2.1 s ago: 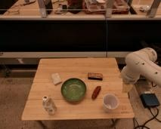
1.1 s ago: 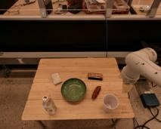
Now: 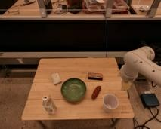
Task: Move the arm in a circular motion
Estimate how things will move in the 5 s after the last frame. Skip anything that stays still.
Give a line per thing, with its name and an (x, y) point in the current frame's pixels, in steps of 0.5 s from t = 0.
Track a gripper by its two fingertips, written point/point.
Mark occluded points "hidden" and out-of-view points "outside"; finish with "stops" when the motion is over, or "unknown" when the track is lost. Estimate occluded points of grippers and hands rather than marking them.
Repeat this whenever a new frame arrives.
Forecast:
robot's right gripper: (123, 90)/(119, 75) (113, 76)/(107, 63) (94, 72)/(87, 61) (77, 83)/(68, 71) (92, 98)/(81, 86) (114, 91)/(104, 78) (111, 72)/(105, 60) (84, 73)/(77, 63) (75, 89)/(65, 79) (103, 109)/(91, 95) (134, 110)/(124, 94)

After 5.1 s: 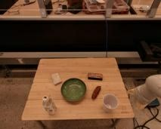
translucent plastic cup: (110, 103) (110, 103) (110, 103) hidden (110, 103) (110, 103) (110, 103) (110, 103) (110, 103) (115, 101) (122, 98)
robot's right gripper: (137, 108)/(127, 92) (115, 85)/(108, 73) (84, 75)/(77, 65) (69, 78)/(61, 70) (81, 86)/(72, 76) (105, 97)/(95, 85) (111, 81)/(103, 69) (95, 69)/(90, 59) (81, 74)/(73, 64) (89, 101)/(76, 91) (113, 116)/(100, 103)

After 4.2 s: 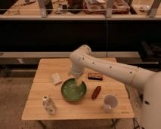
translucent plastic cup: (110, 103) (118, 100) (125, 97) (129, 92) (130, 86) stops
robot's right gripper: (78, 85)/(69, 75) (98, 109)/(85, 98) (124, 115)/(111, 101) (127, 93)/(118, 80) (96, 73)/(90, 62) (84, 77)/(75, 67) (94, 89)/(83, 79) (107, 83)/(97, 72) (101, 72)/(94, 61) (82, 73)/(75, 64) (80, 90)/(69, 80)

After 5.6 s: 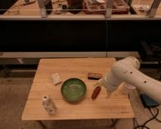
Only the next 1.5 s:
robot's right gripper: (107, 96)/(94, 84) (119, 80)/(109, 68) (91, 71)/(83, 62) (74, 79)/(65, 70)

